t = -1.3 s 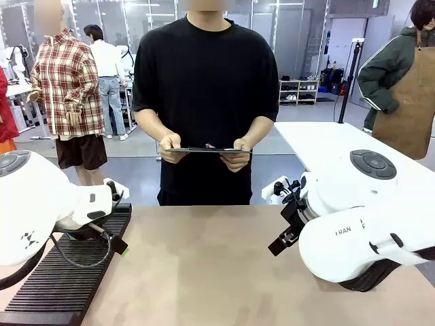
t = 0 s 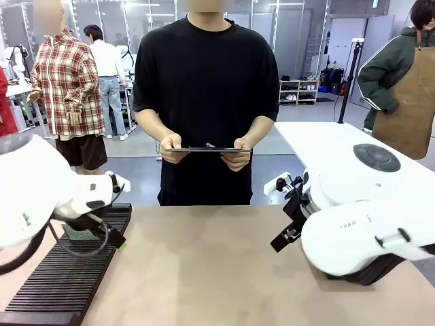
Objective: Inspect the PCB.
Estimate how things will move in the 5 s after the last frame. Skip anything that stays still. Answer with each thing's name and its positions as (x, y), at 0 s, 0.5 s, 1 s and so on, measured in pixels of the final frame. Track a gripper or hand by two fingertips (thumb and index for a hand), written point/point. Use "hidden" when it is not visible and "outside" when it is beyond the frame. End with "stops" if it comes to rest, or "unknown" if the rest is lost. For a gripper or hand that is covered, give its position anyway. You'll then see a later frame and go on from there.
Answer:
robot's left gripper: (123, 246)/(101, 231) (105, 225)/(86, 218) (47, 180)/(49, 196) outside outside outside outside (10, 204)/outside (30, 217)/(22, 190) (31, 216)/(24, 188) (41, 226)/(50, 197)
robot's right gripper: (298, 231)/(275, 249) (311, 219)/(289, 228) (351, 210)/(350, 197) (415, 225)/(427, 203) outside stops

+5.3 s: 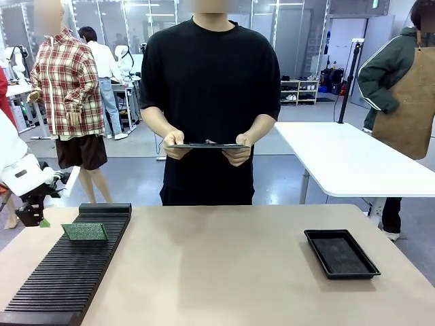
green circuit board: (84, 232) (84, 232) (84, 232) (85, 232) (85, 231) (84, 215) (88, 197) (92, 200) (113, 196) (134, 193) (139, 191)
black clipboard with paper: (207, 146) (207, 147) (206, 148) (205, 150) (205, 151) (208, 152) (211, 151) (215, 141) (215, 141) (216, 141) (217, 146)
hand on the right: (239, 143)/(222, 150) (239, 144)/(222, 151) (239, 145)/(222, 153) (239, 147)/(222, 154) (239, 148)/(222, 156) (241, 149)/(224, 158) (243, 147)/(225, 156) (238, 139)/(222, 148) (239, 139)/(224, 148) (241, 139)/(227, 147) (240, 142)/(230, 154)
robot's left gripper: (46, 225)/(57, 198) (56, 233)/(67, 208) (69, 235)/(74, 222) (72, 233)/(75, 227) (71, 234)/(71, 233) (69, 221)/(69, 221) (77, 209)/(77, 209) (82, 213)/(82, 213) (92, 209)/(92, 209) (133, 199)/(133, 200) (139, 196)/(139, 196)

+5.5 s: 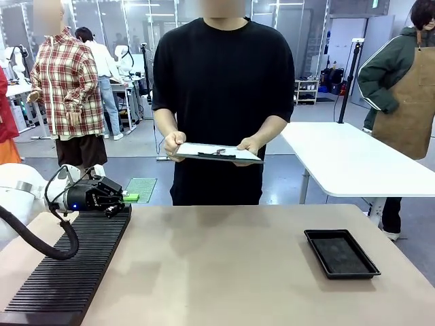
green circuit board: (139, 190) (139, 190) (139, 190) (139, 190) (139, 190) (139, 190) (150, 171) (167, 157) (190, 145) (213, 133) (224, 130)
black clipboard with paper: (217, 153) (214, 146) (213, 141) (212, 139) (207, 142) (214, 147) (220, 154) (222, 155) (222, 154) (222, 153) (230, 154)
pink pen: (220, 151) (216, 143) (215, 136) (213, 134) (207, 137) (215, 142) (222, 150) (225, 153) (225, 151) (226, 150) (232, 151)
hand on the left: (180, 142)/(185, 157) (159, 158)/(170, 165) (142, 172)/(151, 177) (136, 178)/(135, 188) (139, 180)/(135, 188) (139, 180)/(135, 188) (149, 162)/(144, 170) (163, 148)/(160, 156) (180, 138)/(180, 145) (197, 128)/(201, 134) (207, 124)/(213, 131)
hand on the right: (239, 147)/(234, 162) (235, 144)/(226, 154) (234, 139)/(220, 148) (232, 136)/(215, 147) (226, 138)/(211, 149) (228, 142)/(215, 151) (238, 148)/(230, 160) (242, 150)/(237, 162) (244, 149)/(238, 160) (245, 148)/(240, 159) (250, 148)/(246, 160)
robot's left gripper: (139, 198)/(139, 198) (139, 198)/(139, 198) (139, 198)/(139, 198) (139, 198)/(139, 198) (139, 198)/(139, 198) (138, 195)/(139, 201) (133, 187)/(137, 208) (132, 186)/(136, 208) stops

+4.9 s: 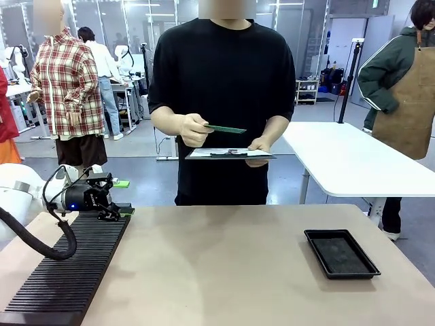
green circuit board: (224, 128) (223, 136) (228, 125) (230, 124) (231, 122) (242, 120) (274, 112) (269, 127) (256, 145) (250, 153) (252, 153)
black clipboard with paper: (230, 154) (230, 154) (230, 155) (231, 155) (231, 155) (237, 154) (249, 157) (243, 163) (235, 167) stops
pink pen: (232, 151) (232, 151) (233, 153) (233, 153) (234, 153) (239, 151) (250, 154) (245, 160) (237, 164) stops
hand on the left: (207, 124)/(213, 130) (207, 126)/(213, 135) (209, 115)/(216, 126) (212, 117)/(219, 126) (214, 118)/(222, 125) (225, 118)/(230, 116) (255, 107)/(259, 114) (254, 124)/(260, 130) (246, 143)/(251, 148) (241, 151)/(246, 155) (241, 151)/(248, 156)
hand on the right: (250, 148)/(245, 160) (251, 149)/(246, 161) (251, 149)/(247, 162) (251, 149)/(247, 163) (251, 149)/(247, 163) (256, 149)/(248, 159) (266, 152)/(258, 162) (261, 157)/(254, 168) (253, 161)/(245, 172) (251, 162)/(245, 174) (254, 162)/(248, 175)
robot's left gripper: (130, 185)/(135, 209) (112, 166)/(117, 193) (35, 156)/(44, 188) outside outside stops
robot's right gripper: outside outside outside outside outside outside outside outside outside outside (389, 190)/(399, 151)

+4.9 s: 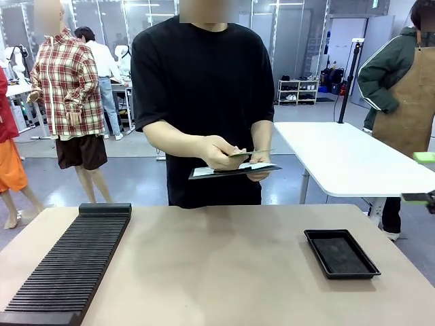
green circuit board: (251, 153) (259, 153) (269, 156) (267, 157) (263, 157) (260, 159) (259, 160) stops
black clipboard with paper: (233, 170) (242, 170) (249, 171) (247, 172) (244, 170) (242, 170) (243, 169) (245, 170) (246, 170) (246, 170) (243, 171)
pink pen: (235, 167) (243, 168) (249, 168) (248, 169) (245, 168) (243, 168) (243, 167) (246, 167) (247, 168) (246, 167) (243, 169)
hand on the left: (239, 151)/(247, 156) (249, 151)/(255, 156) (260, 153)/(262, 160) (258, 154)/(261, 161) (254, 154)/(255, 162) (251, 155)/(252, 165) (251, 153)/(248, 167) (252, 155)/(248, 170) (253, 156)/(249, 171) (253, 156)/(249, 171) (248, 148)/(250, 177)
hand on the right: (252, 162)/(247, 175) (260, 162)/(254, 175) (266, 164)/(260, 177) (264, 164)/(258, 178) (262, 163)/(256, 177) (261, 162)/(254, 177) (260, 161)/(255, 176) (264, 159)/(258, 177) (264, 158)/(259, 177) (264, 158)/(259, 177) (260, 158)/(255, 176)
robot's right gripper: (401, 197)/(412, 159) (346, 176)/(349, 133) (303, 171)/(304, 127) (285, 176)/(285, 133) (268, 164)/(268, 149) (258, 166)/(258, 154) (258, 162)/(258, 161) (259, 167)/(259, 165) stops

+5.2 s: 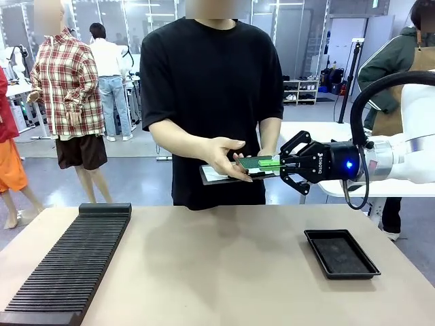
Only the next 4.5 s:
green circuit board: (259, 162) (259, 162) (277, 171) (294, 180) (330, 207) (339, 225) (336, 232) (334, 237) (333, 241) (335, 245)
black clipboard with paper: (241, 173) (237, 174) (237, 170) (237, 167) (230, 164) (207, 158) (195, 151) (192, 153) (194, 157) (195, 159)
pink pen: (241, 170) (239, 171) (239, 168) (239, 166) (232, 162) (203, 150) (202, 136) (208, 132) (202, 133) (198, 134)
hand on the left: (245, 143)/(251, 181) (235, 149)/(241, 177) (231, 155)/(234, 167) (227, 160)/(228, 157) (229, 162)/(237, 156) (204, 150)/(205, 153) (203, 137)/(206, 143) (209, 133)/(212, 139) (204, 131)/(206, 139) (200, 132)/(202, 141)
hand on the right: (258, 158)/(253, 175) (256, 157)/(249, 175) (256, 158)/(255, 173) (257, 159)/(260, 172) (255, 157)/(256, 170) (241, 152)/(235, 161) (232, 146)/(222, 156) (226, 146)/(215, 156) (224, 148)/(214, 158) (223, 149)/(216, 159)
robot's right gripper: (259, 166)/(259, 165) (259, 166)/(259, 165) (259, 166)/(259, 165) (293, 182)/(293, 181) (333, 217)/(333, 216) (343, 237)/(343, 236) (338, 243)/(337, 243) (336, 247)/(335, 247) (337, 254)/(330, 248) (349, 257)/(328, 242)

